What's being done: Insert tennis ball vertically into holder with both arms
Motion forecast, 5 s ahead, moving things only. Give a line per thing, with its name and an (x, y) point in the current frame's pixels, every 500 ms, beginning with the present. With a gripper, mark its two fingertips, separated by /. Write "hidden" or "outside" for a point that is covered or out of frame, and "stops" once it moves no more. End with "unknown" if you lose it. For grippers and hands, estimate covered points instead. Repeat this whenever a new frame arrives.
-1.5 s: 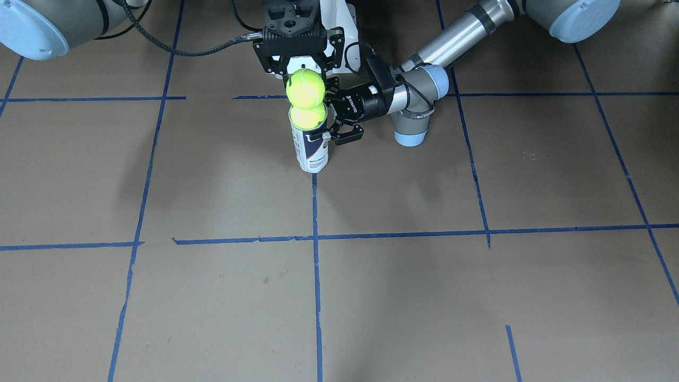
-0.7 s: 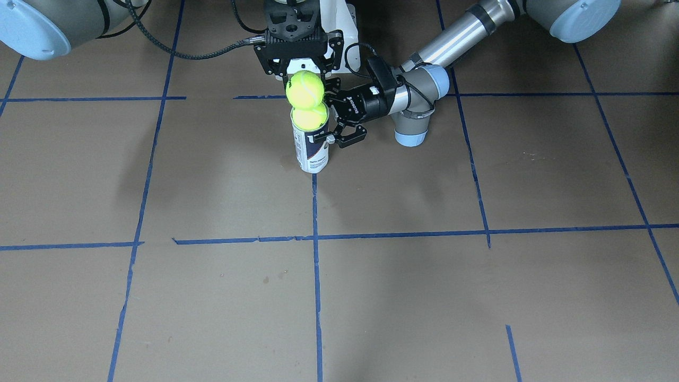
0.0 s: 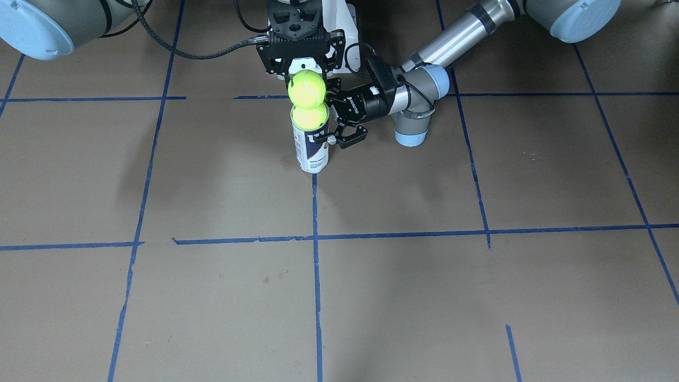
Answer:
yellow tennis ball: (307, 89) (306, 91) (305, 93) (304, 95) (310, 98) (314, 106) (314, 127) hidden hidden hidden hidden
robot's left gripper: (314, 140)/(297, 105) (314, 140)/(297, 105) (315, 141)/(297, 106) (315, 141)/(298, 106) (315, 141)/(298, 106) (315, 141)/(298, 107) (315, 141)/(298, 106) (313, 140)/(296, 105) (313, 126)/(294, 90) (316, 126)/(296, 89) (317, 130)/(296, 93)
robot's right gripper: (325, 82)/(293, 85) (324, 84)/(293, 86) (322, 87)/(291, 89) (322, 89)/(291, 91) (327, 90)/(296, 92) (334, 95)/(302, 97) (341, 90)/(295, 93) (341, 86)/(295, 91) (339, 86)/(292, 91) (336, 80)/(287, 86) (312, 81)/(257, 89)

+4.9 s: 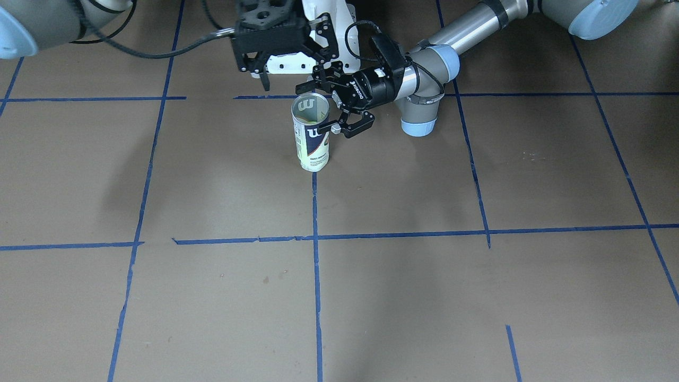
robot's left gripper: (317, 129)/(297, 92) (317, 128)/(293, 91) (324, 143)/(296, 107) (357, 180)/(325, 144) (433, 217)/(393, 180) (540, 238)/(491, 209) (656, 225)/(599, 212) outside/(674, 177) outside outside outside
robot's right gripper: (322, 77)/(269, 85) (257, 104)/(198, 114) (137, 142)/(69, 155) outside outside outside outside outside outside outside outside

